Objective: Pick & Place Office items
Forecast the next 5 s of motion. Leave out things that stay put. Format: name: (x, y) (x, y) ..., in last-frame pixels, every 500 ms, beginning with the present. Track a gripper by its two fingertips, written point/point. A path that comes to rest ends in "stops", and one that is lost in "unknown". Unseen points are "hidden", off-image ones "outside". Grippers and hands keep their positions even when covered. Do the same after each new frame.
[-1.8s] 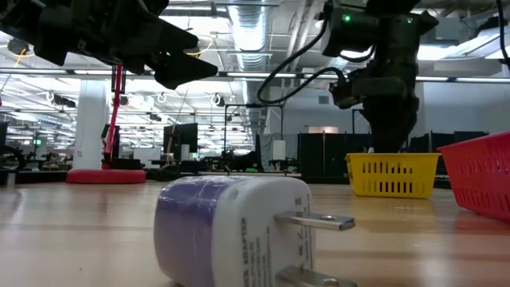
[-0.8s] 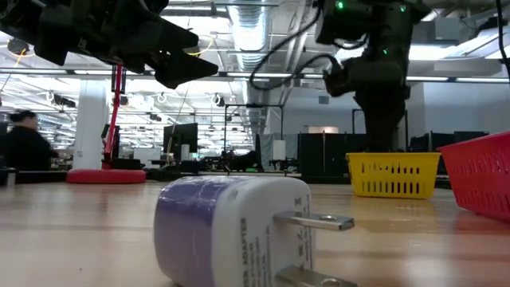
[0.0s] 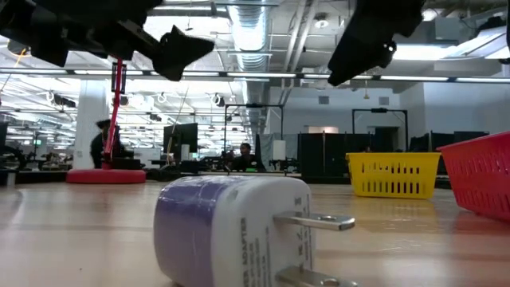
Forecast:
purple and white power adapter: (237, 234) (237, 234) (237, 234) (237, 234) (237, 234) (240, 197) (245, 135) (250, 73) (231, 76) (232, 61) (237, 46)
robot's left gripper: (213, 46)/(170, 4) (233, 41)/outside (263, 118)/(84, 89) (271, 168)/(144, 176) (285, 222)/(141, 271) (270, 227)/(185, 255) (264, 228)/(198, 250) (259, 86)/(242, 82) (225, 83)/(223, 84) (231, 67)/(229, 69) (235, 50)/(235, 51)
robot's right gripper: (329, 72)/(330, 84) (332, 59)/(332, 71) (328, 51)/(329, 66) (329, 41)/(330, 59) (328, 40)/(329, 58) (328, 40)/(329, 58) (328, 40)/(329, 58) (315, 35)/(327, 60) (268, 36)/(282, 66) (254, 41)/(274, 82) (245, 27)/(258, 75)

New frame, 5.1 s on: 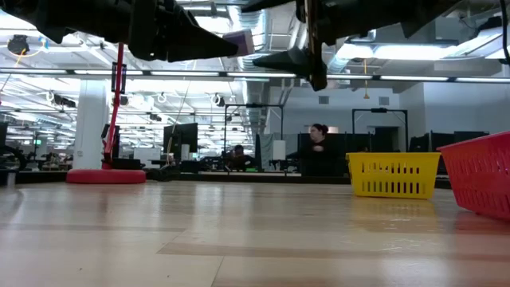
purple and white power adapter: (238, 43) (239, 40) (239, 37) (295, 58) (351, 86) (400, 140) (412, 157) hidden hidden hidden hidden
yellow plastic basket: (393, 175) (393, 175) (393, 175) (393, 175) (393, 175) (393, 175) (395, 175) (402, 176) stops
robot's left gripper: (235, 49)/(235, 51) (236, 41)/(237, 43) (236, 41)/(238, 43) (237, 38)/(239, 41) (217, 73)/(215, 78) (217, 72)/(216, 75) (217, 72)/(216, 75) (217, 72)/(216, 75) (217, 72)/(216, 75) (193, 74)/(190, 69) (156, 66)/(150, 54)
robot's right gripper: (242, 16)/(254, 65) (241, 8)/(250, 52) (243, 27)/(247, 47) (246, 24)/(249, 41) (355, 84)/(361, 92) (395, 130)/(403, 132) (403, 150)/(410, 149) (412, 163)/(419, 162) (414, 178)/(424, 173) (407, 126)/(413, 126) (389, 47)/(377, 68)

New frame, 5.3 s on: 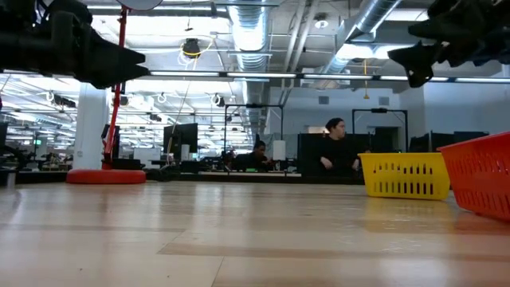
robot's left gripper: (148, 71)/(145, 60) (135, 69)/(130, 56) (135, 68)/(126, 53) stops
robot's right gripper: (405, 36)/(386, 58) (414, 56)/(394, 75) (420, 61)/(397, 76) (426, 51)/(402, 66) stops

